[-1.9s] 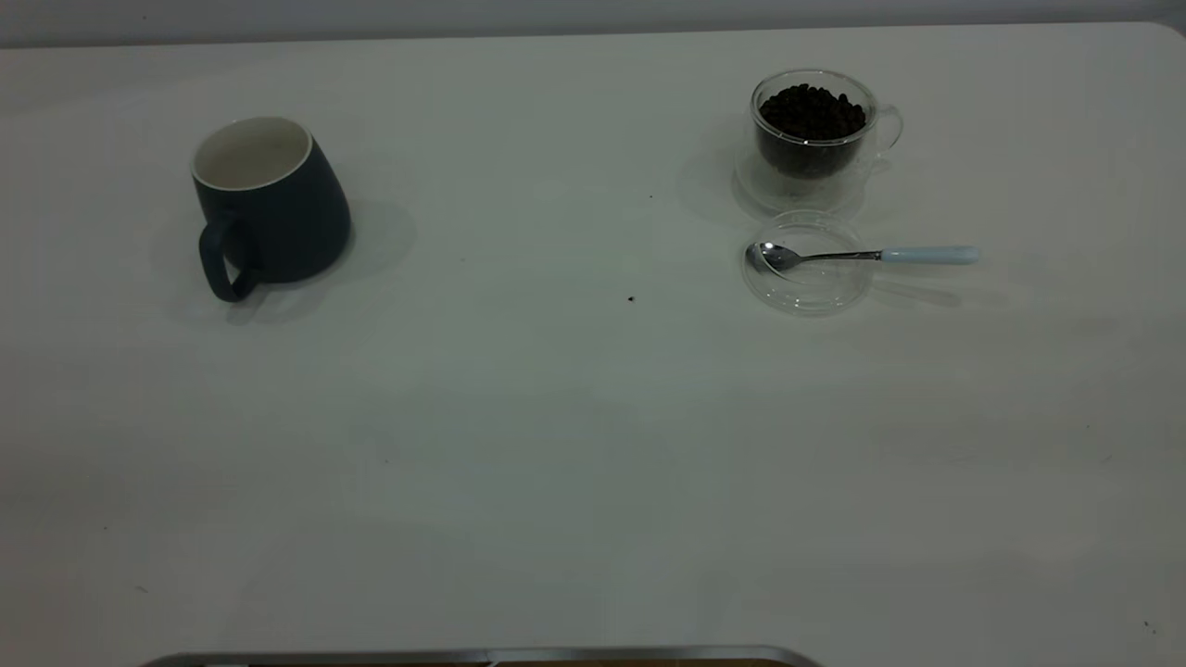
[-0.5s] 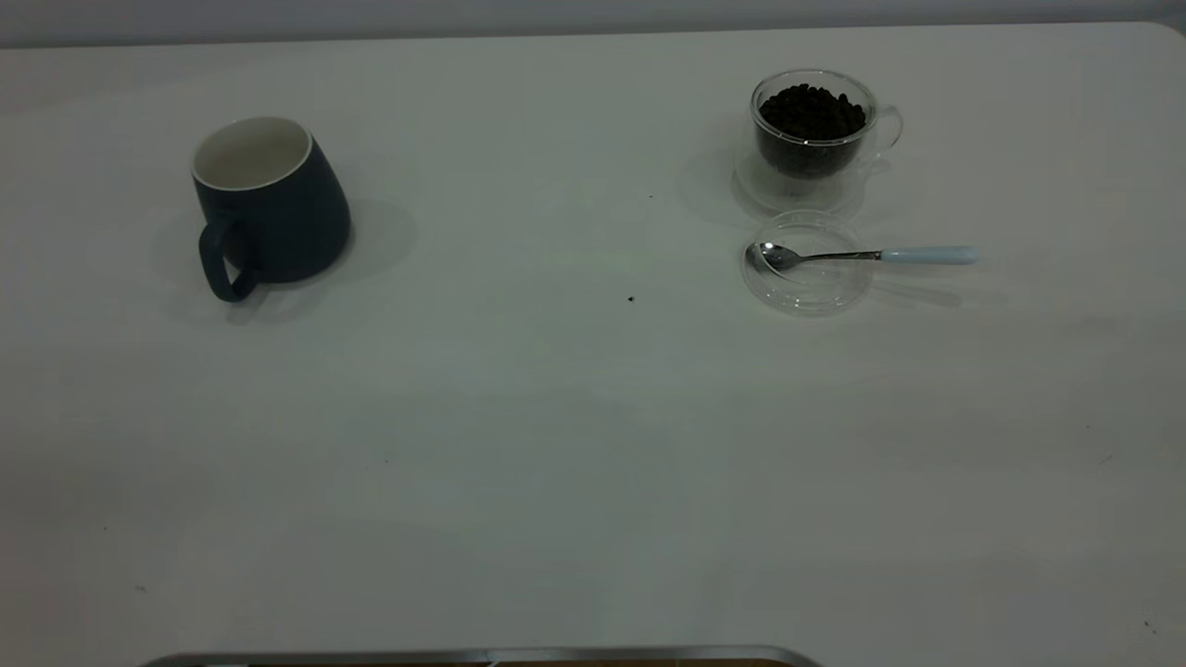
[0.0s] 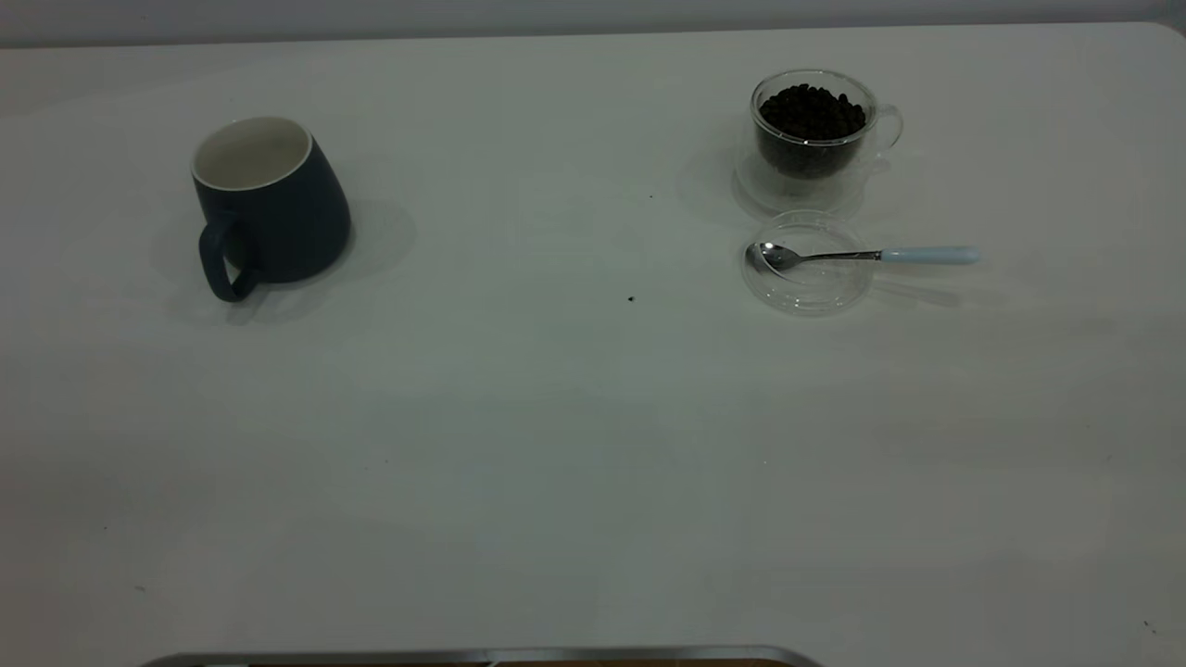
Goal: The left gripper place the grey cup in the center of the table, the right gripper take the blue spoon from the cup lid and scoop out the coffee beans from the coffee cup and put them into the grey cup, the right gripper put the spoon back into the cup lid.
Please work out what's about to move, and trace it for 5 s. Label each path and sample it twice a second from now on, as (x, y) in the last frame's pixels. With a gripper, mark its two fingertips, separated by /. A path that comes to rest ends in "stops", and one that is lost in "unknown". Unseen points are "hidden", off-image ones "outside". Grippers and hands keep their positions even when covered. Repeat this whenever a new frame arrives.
dark grey mug: (271, 206) (271, 206) (271, 206) (271, 206) (271, 206) (271, 206) (271, 206) (271, 206) (271, 206) (284, 201) (375, 176)
robot's left gripper: outside outside outside outside outside outside outside (24, 101)/(29, 148) (148, 148)/(146, 194) (211, 189)/(208, 235) (303, 153)/(306, 198)

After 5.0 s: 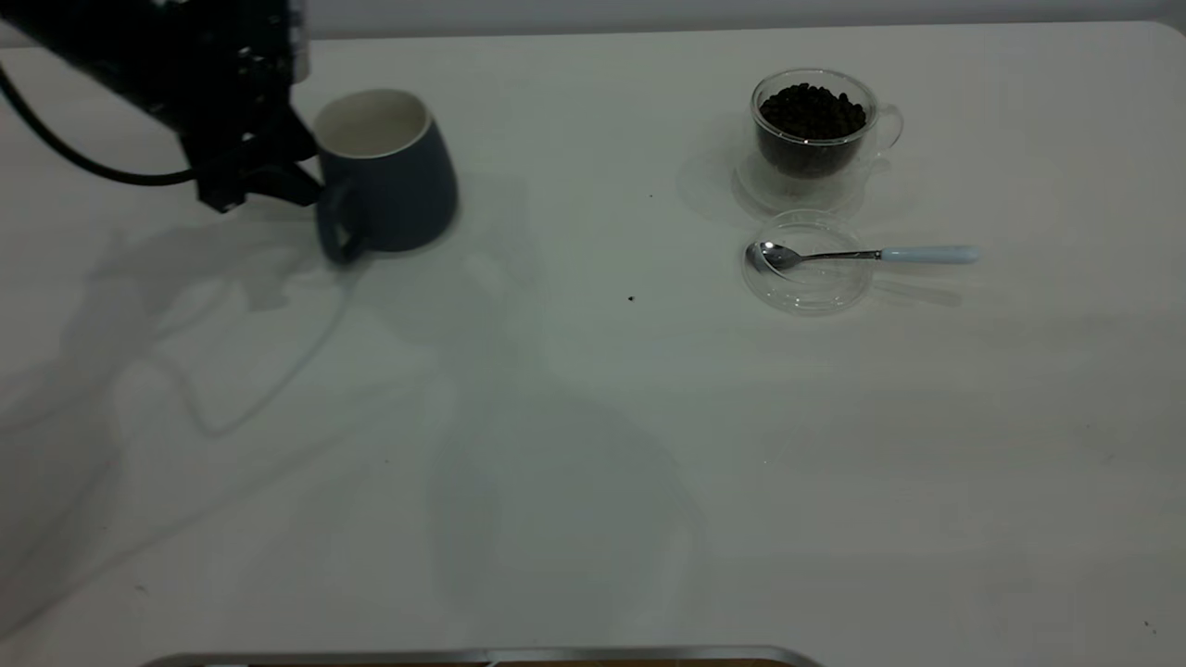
dark grey mug: (384, 174) (470, 173) (475, 174) stops
robot's left gripper: (311, 148)/(313, 193) (396, 166)/(394, 213) (397, 168)/(395, 215) (385, 159)/(386, 205) outside outside outside outside outside outside outside

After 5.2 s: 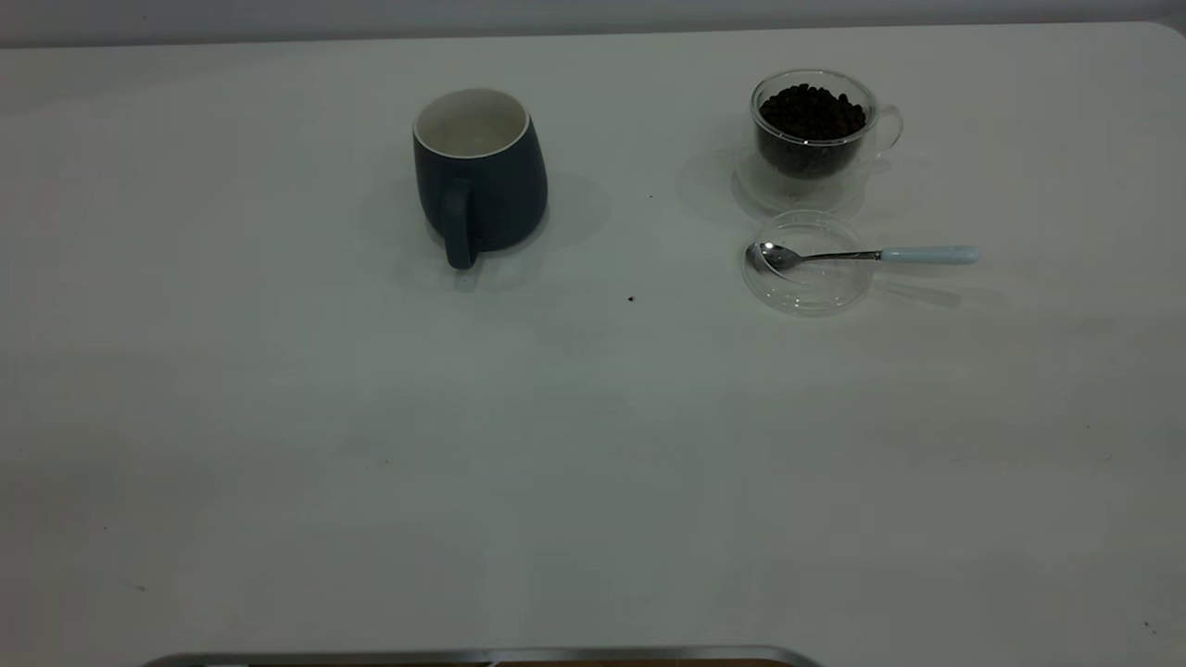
robot's right gripper: outside outside outside outside (925, 102)/(994, 138) (987, 176)/(1034, 223) (964, 235)/(1000, 281) (927, 247)/(960, 295) (890, 250)/(921, 298) (885, 241)/(914, 288) (890, 255)/(909, 284)

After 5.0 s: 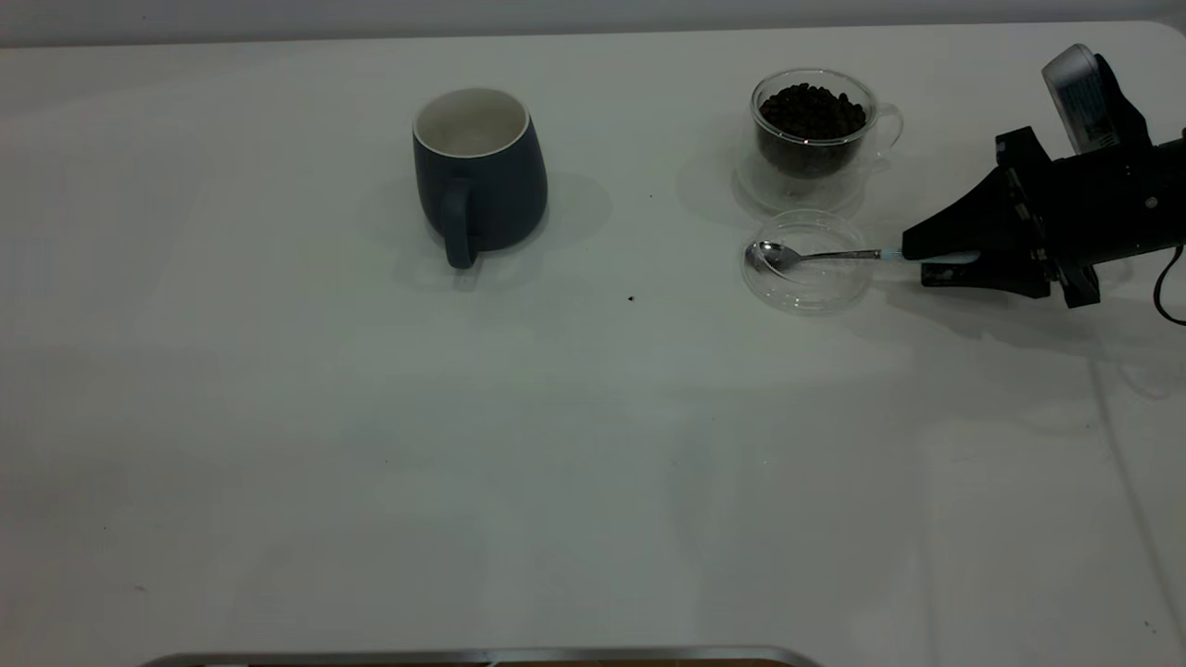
blue-handled spoon: (864, 256) (859, 252) (883, 170) (907, 89) (897, 100) (888, 112) (884, 115) (887, 115) (895, 113) (901, 106) (907, 98)
robot's right gripper: (891, 256)/(907, 282) (892, 265)/(897, 274) (940, 133)/(945, 142) (950, 52)/(956, 63) (936, 101)/(942, 113) (921, 109)/(926, 121) (913, 119)/(918, 130) (928, 118)/(933, 130) (918, 129)/(921, 141) (926, 117)/(929, 130) (943, 109)/(945, 122)

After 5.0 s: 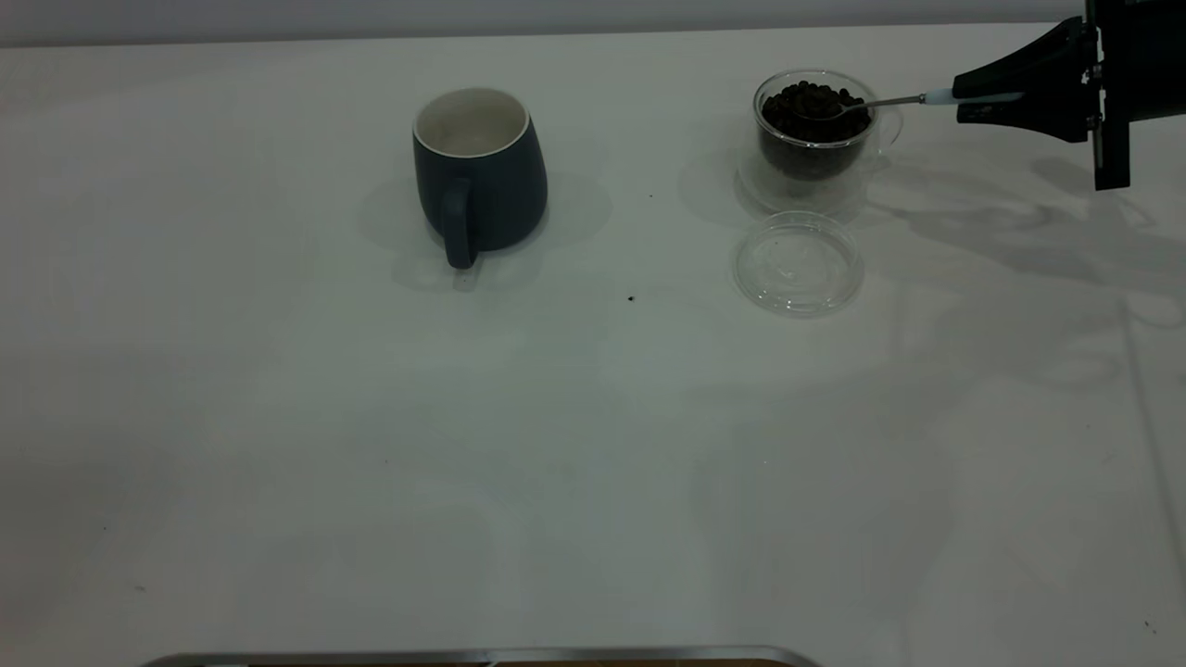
blue-handled spoon: (906, 100) (910, 75) (899, 28) (731, 42) (591, 54) (545, 70) (559, 94) (551, 94) (551, 80) (612, 90) (731, 143)
robot's right gripper: (943, 110)/(945, 123) (947, 89)/(949, 102) (935, 39)/(938, 53) (770, 39)/(773, 53) (632, 62)/(637, 77) (579, 82)/(584, 96) (590, 99)/(597, 110) (573, 101)/(581, 110) (572, 105)/(580, 110) (581, 16)/(589, 20) outside/(866, 2)

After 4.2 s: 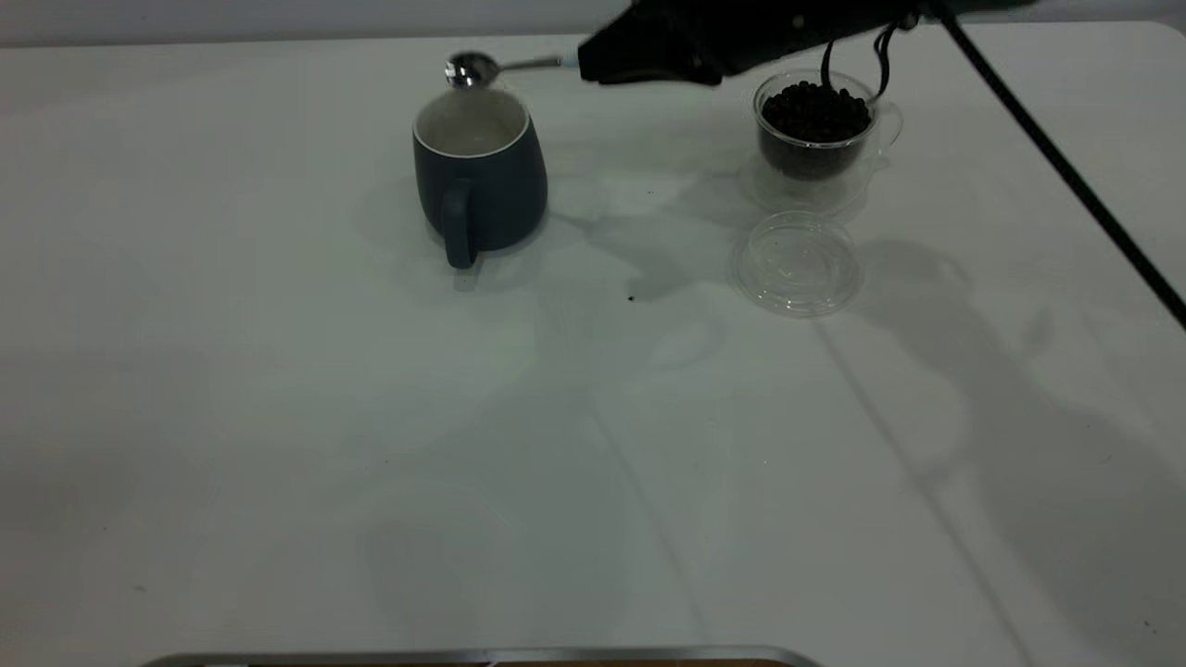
blue-handled spoon: (550, 63) (669, 116) (788, 169) (861, 210) (868, 232) (863, 246) (854, 256) stops
robot's right gripper: (578, 77)/(586, 79) outside (856, 110)/(862, 121) (912, 229)/(917, 240) (904, 237)/(910, 247) (895, 254)/(900, 264) (887, 265)/(894, 280) (879, 244)/(900, 289) (885, 246)/(921, 301) (926, 205)/(970, 246) outside

